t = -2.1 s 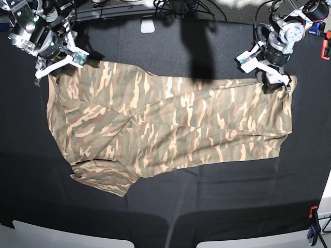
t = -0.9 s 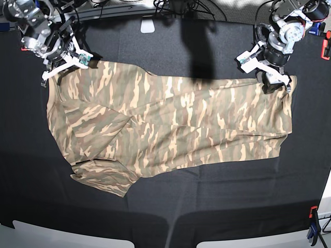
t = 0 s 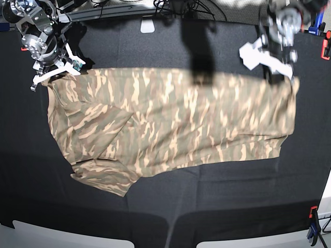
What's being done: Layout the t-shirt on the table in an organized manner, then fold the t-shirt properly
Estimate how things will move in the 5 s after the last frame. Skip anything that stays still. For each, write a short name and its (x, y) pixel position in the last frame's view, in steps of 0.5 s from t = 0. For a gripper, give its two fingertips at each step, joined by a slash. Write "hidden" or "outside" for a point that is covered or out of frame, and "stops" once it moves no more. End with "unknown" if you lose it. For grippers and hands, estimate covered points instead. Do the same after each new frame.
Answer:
camouflage t-shirt: (159, 120) (163, 107) stops
robot's left gripper: (274, 86)/(273, 85) (272, 63)/(272, 62) (268, 60)/(268, 59) (292, 56)/(285, 48) (323, 104)/(312, 100) (297, 170)/(284, 163) (292, 154)/(283, 153) (271, 140)/(263, 141) (267, 148)/(266, 148) (266, 149)/(265, 149) (261, 162)/(261, 162)
robot's right gripper: (53, 73)/(53, 73) (24, 59)/(24, 59) (37, 64)/(37, 64) (31, 76)/(27, 82) (28, 79)/(23, 84) (52, 78)/(45, 83) (62, 78)/(55, 82) (63, 78)/(56, 81) (64, 83)/(57, 86) (87, 152)/(78, 153) (88, 173)/(76, 173)

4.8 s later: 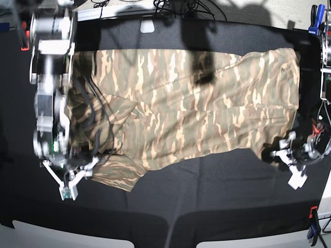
robot's left gripper: (262, 159)/(262, 159) (261, 161)/(261, 161) (249, 161)/(249, 161) (249, 161)/(248, 161) (250, 159)/(249, 159) (252, 158)/(251, 158) (249, 154)/(248, 154) (259, 131)/(259, 131) (258, 128)/(258, 127) stops
robot's right gripper: (89, 175)/(76, 176) (94, 172)/(84, 170) (87, 168)/(79, 164) (89, 175)/(83, 172) (99, 187)/(99, 187) (104, 199)/(104, 199) (109, 177)/(109, 177) (87, 128)/(87, 128) (63, 137)/(62, 138) (87, 152)/(78, 153) (103, 141)/(103, 142)

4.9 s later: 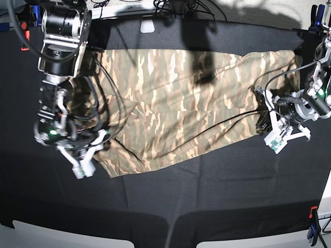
camouflage t-shirt: (163, 103) (163, 103) (165, 99) (168, 89) (168, 84) (167, 83) stops
robot's left gripper: (258, 128)/(258, 127) (258, 128)/(258, 127) (260, 124)/(260, 124) (270, 120)/(269, 119) (276, 106)/(276, 106) (282, 99)/(282, 99) (277, 84)/(277, 84) (264, 75)/(264, 75) (277, 80)/(264, 69) (292, 95)/(276, 86) (300, 80)/(286, 73)
robot's right gripper: (107, 144)/(100, 146) (103, 164)/(103, 164) (109, 112)/(109, 112) (71, 82)/(70, 82) (63, 82)/(63, 82) (62, 80)/(62, 80) (61, 89)/(61, 90) (62, 89)/(61, 89) (83, 90)/(68, 98) (88, 105)/(71, 116) (88, 105)/(71, 117)

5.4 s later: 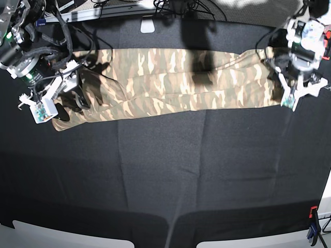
robot's left gripper: (299, 98)/(284, 91) (301, 111)/(286, 107) (307, 74)/(301, 75) (307, 79)/(303, 83) (314, 85)/(310, 88) (320, 83)/(314, 88) (311, 78)/(304, 82) (297, 74)/(287, 73) (292, 72)/(284, 72) (301, 86)/(301, 86) (303, 95)/(303, 95)
robot's right gripper: (88, 105)/(70, 116) (90, 101)/(73, 112) (89, 99)/(72, 111) (89, 99)/(72, 110) (89, 99)/(72, 110) (90, 99)/(73, 110) (90, 102)/(73, 113) (90, 102)/(73, 113) (90, 102)/(73, 113) (90, 102)/(73, 113) (92, 116)/(73, 127)

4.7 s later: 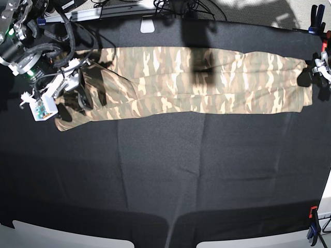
camouflage t-shirt: (173, 83) (170, 84) (161, 85) (141, 85) (136, 85) stops
robot's left gripper: (302, 86)/(301, 86) (293, 102)/(292, 102) (249, 100)/(248, 99) (162, 86)/(160, 85) (144, 88)/(143, 87) (134, 84)/(121, 72) (143, 102)/(130, 89) (201, 125)/(183, 121) (140, 111)/(124, 103) (156, 113)/(140, 105) (149, 105)/(135, 96)
robot's right gripper: (91, 106)/(73, 117) (88, 122)/(69, 133) (79, 156)/(58, 165) (79, 155)/(58, 165) (80, 154)/(59, 164) (79, 157)/(58, 166) (77, 165)/(55, 174) (77, 163)/(56, 172) (77, 163)/(56, 172) (41, 143)/(24, 142) (55, 97)/(44, 95)

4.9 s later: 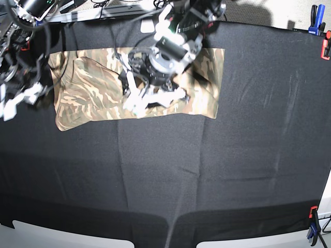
camouflage t-shirt: (134, 84) (137, 84) (140, 84) (111, 102) (84, 121) (106, 126) (123, 128) (131, 128) (136, 130) stops
robot's left gripper: (144, 108)/(129, 99) (181, 113)/(166, 104) (205, 95)/(191, 86) (182, 88)/(167, 80) (177, 98)/(162, 89) (170, 107)/(155, 97) (169, 99)/(155, 90) (176, 101)/(163, 91) (191, 96)/(179, 86) (242, 110)/(229, 105) (172, 139)/(155, 130)
robot's right gripper: (50, 103)/(38, 101) (64, 93)/(53, 90) (102, 97)/(92, 97) (60, 112)/(59, 112) (41, 142)/(39, 142) (97, 149)/(96, 149) (137, 145)/(135, 145) (152, 158)/(141, 160) (171, 155)/(159, 163) (105, 182)/(91, 186) (85, 188)/(73, 190)

